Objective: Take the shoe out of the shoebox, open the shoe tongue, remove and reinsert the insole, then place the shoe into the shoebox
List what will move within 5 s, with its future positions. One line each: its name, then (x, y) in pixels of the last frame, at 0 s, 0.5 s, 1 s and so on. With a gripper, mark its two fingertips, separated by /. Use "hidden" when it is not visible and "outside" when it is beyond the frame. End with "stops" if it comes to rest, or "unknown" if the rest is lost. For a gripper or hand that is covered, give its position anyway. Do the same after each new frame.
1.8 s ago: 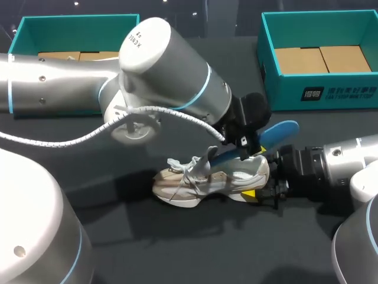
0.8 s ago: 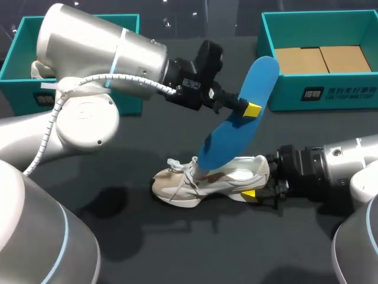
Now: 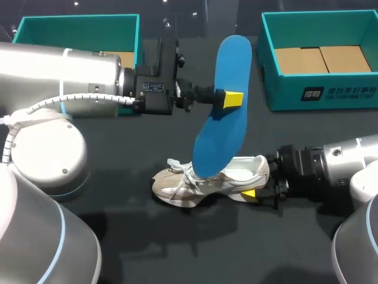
blue and black insole: (223, 111) (205, 113) (187, 115) (176, 121) (168, 124) stops
robot's left gripper: (242, 98)/(242, 99) (224, 104)/(224, 105) (203, 104)/(204, 105) (186, 110)/(186, 111) (182, 114)/(182, 115) stops
robot's right gripper: (243, 194)/(242, 170) (243, 194)/(242, 170) (243, 194)/(242, 170) (243, 194)/(242, 170) (243, 194)/(242, 170) (246, 196)/(246, 169) (258, 195)/(258, 170) (258, 189)/(261, 164) (258, 188)/(263, 161) (251, 188)/(257, 160) (242, 180)/(247, 152)

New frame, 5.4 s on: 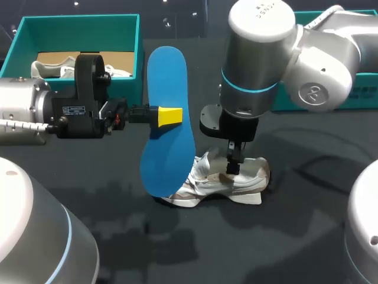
white and beige sneaker: (211, 182) (211, 182) (211, 182) (212, 183) (213, 179) (217, 175) (219, 174) (220, 174) (215, 172) (213, 175) (213, 177)
robot's right gripper: (231, 175)/(235, 147) (223, 177)/(226, 150) (222, 179)/(224, 157) (223, 174)/(224, 169) (226, 169)/(227, 168) (232, 166)/(233, 165) (228, 165)/(229, 164) (230, 169)/(231, 169) (222, 169)/(224, 169) (221, 174)/(223, 173) (224, 177)/(226, 177)

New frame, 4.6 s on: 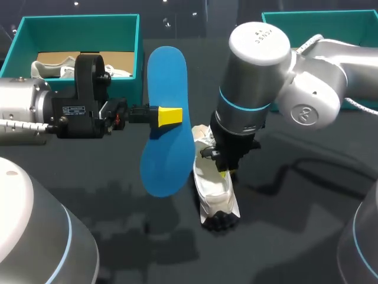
blue and black insole: (168, 124) (168, 124) (168, 124) (168, 124) (168, 124) (167, 112) (175, 107) (184, 103) (191, 104) (200, 106) (209, 110)
robot's left gripper: (182, 114)/(182, 114) (182, 114)/(182, 114) (182, 114)/(182, 114) (182, 114)/(182, 114) (182, 114)/(182, 114) (180, 109)/(180, 110) (192, 105)/(192, 107) (196, 107)/(196, 110) (203, 108)/(203, 110) (212, 116)/(212, 117) (221, 120)/(221, 121)
robot's right gripper: (222, 175)/(223, 174) (225, 177)/(226, 177) (213, 173)/(233, 174) (218, 171)/(248, 173) (227, 151)/(253, 159) (241, 145)/(261, 158) (252, 131)/(265, 148) (260, 113)/(267, 136) (261, 108)/(267, 132) (261, 95)/(263, 122) (255, 90)/(258, 117)

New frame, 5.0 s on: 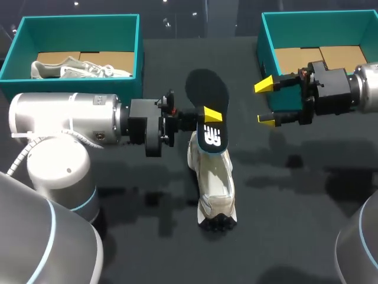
blue and black insole: (209, 110) (219, 105) (226, 102) (230, 103) (231, 105) (229, 104) (228, 109) (224, 112) (220, 114) (217, 116) (214, 118)
robot's left gripper: (221, 120)/(221, 121) (230, 116)/(230, 117) (238, 113)/(238, 114) (242, 113)/(241, 114) (243, 114)/(242, 115) (241, 109)/(239, 116) (211, 87)/(201, 115) (196, 80)/(184, 110) (189, 59)/(168, 88) (202, 50)/(175, 77) (224, 45)/(190, 64)
robot's right gripper: (255, 90)/(258, 117) (241, 90)/(244, 112) (234, 97)/(236, 109) (230, 97)/(231, 106) (228, 99)/(228, 104) (226, 100)/(226, 101) (225, 108)/(225, 109) (223, 108)/(223, 109) (211, 115)/(211, 117) stops

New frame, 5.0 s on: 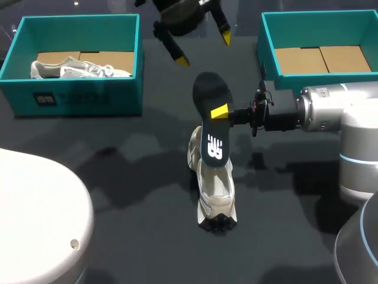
blue and black insole: (214, 118) (214, 118) (214, 118) (214, 118) (214, 118) (214, 118) (214, 118) (214, 118) (214, 118) (212, 120) (204, 122)
robot's left gripper: (224, 45)/(190, 64) (232, 52)/(194, 57) (235, 58)/(197, 55) (216, 60)/(178, 60) (205, 70)/(166, 78) (198, 63)/(164, 80) (183, 81)/(152, 100) (179, 85)/(156, 107) (175, 90)/(162, 116) (183, 93)/(177, 120) (190, 100)/(187, 117)
robot's right gripper: (210, 115)/(210, 117) (211, 115)/(211, 117) (211, 115)/(211, 117) (210, 115)/(210, 116) (210, 115)/(210, 116) (210, 115)/(210, 117) (211, 115)/(211, 117) (211, 115)/(211, 117) (210, 115)/(210, 117) (209, 116)/(209, 117) (201, 119)/(201, 120)

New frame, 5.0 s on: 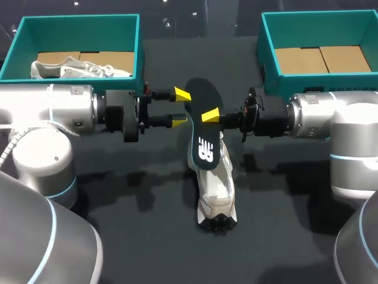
blue and black insole: (204, 122) (201, 122) (198, 122) (196, 123) (193, 123) (178, 136) (173, 143) (173, 150) (165, 152) (165, 166) (167, 169)
robot's left gripper: (190, 100)/(187, 117) (196, 103)/(194, 114) (199, 108)/(198, 110) (201, 108)/(201, 111) (197, 109)/(197, 111) (184, 119)/(184, 121) (178, 128)/(178, 130) (180, 131)/(179, 132) (176, 142)/(176, 144) (179, 154)/(178, 157) (181, 162)/(180, 165)
robot's right gripper: (201, 119)/(201, 120) (196, 120)/(196, 122) (194, 119)/(194, 121) (194, 119)/(194, 121) (200, 118)/(199, 128) (223, 115)/(223, 136) (234, 125)/(238, 137) (234, 128)/(241, 138) (246, 145)/(258, 146) (249, 164)/(263, 154) (247, 178)/(260, 163)

